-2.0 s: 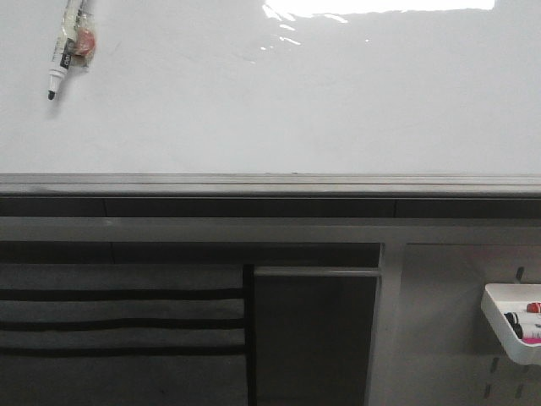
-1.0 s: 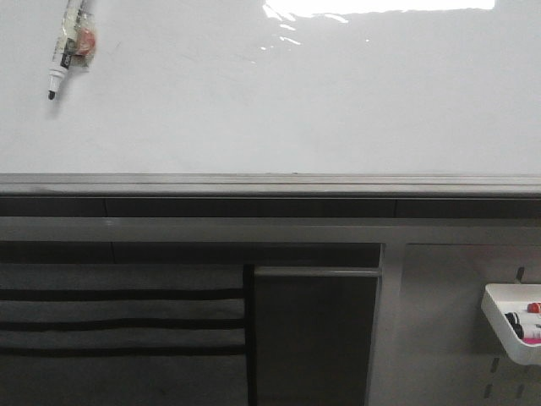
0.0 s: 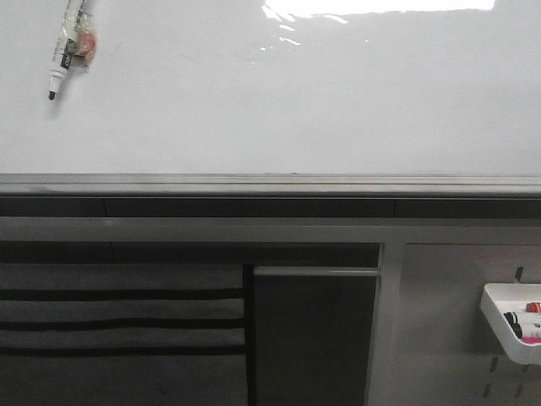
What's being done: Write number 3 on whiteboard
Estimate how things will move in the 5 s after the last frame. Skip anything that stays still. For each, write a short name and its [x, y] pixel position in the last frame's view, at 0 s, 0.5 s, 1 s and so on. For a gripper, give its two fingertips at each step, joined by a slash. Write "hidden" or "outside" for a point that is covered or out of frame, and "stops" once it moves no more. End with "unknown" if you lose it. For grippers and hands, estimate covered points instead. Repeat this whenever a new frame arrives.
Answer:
black marker with taped red magnet: [69, 34] [69, 34] [69, 34] [69, 34] [69, 34] [69, 34] [69, 34] [69, 33] [79, 36] [105, 47] [143, 49]
left gripper: outside outside outside outside outside outside [65, 62]/[55, 26] [80, 77]/[87, 43] [71, 81]/[79, 52] [67, 98]/[61, 65] [91, 108]/[87, 64]

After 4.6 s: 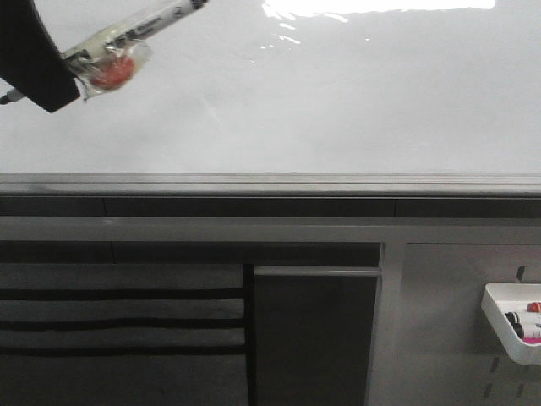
black marker with taped red magnet: [110, 49] [151, 49] [193, 48] [234, 48] [286, 15] [526, 5] [439, 14] [353, 22] [331, 43] [361, 70] [356, 72]
left gripper: [66, 101]/[57, 68] [97, 109]/[94, 63] [128, 117]/[131, 58] [159, 125]/[167, 52] [167, 56]/[188, 5] outside outside outside outside outside outside
right gripper: outside outside outside [294, 51]/[270, 14] [348, 20]/[328, 0] outside outside [374, 17]/[352, 10] [359, 39]/[338, 32] [391, 64]/[369, 56] [389, 65]/[367, 53]

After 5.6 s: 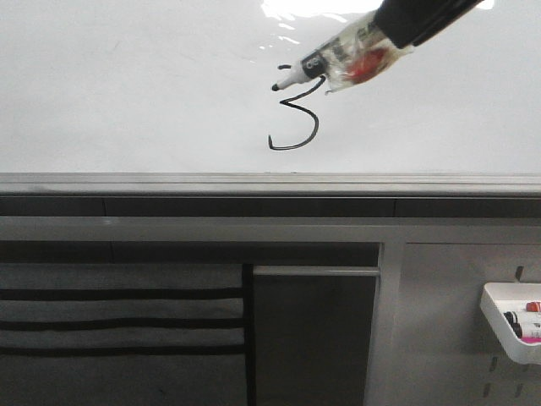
black marker with taped red magnet: [361, 49] [349, 44] [306, 41] [303, 36] [302, 40] [301, 44] [133, 23] [44, 46] [48, 67] stops
left gripper: outside outside [233, 79]/[228, 25] [255, 125]/[243, 55] [258, 104]/[247, 49] [255, 110]/[247, 52] [121, 76]/[118, 31] [50, 93]/[60, 52] [64, 115]/[70, 76] outside outside
right gripper: [404, 42]/[380, 20] [397, 42]/[376, 15] [362, 42]/[338, 14] [359, 39]/[336, 10] [357, 41]/[333, 12] [355, 47]/[331, 17] outside outside outside outside outside

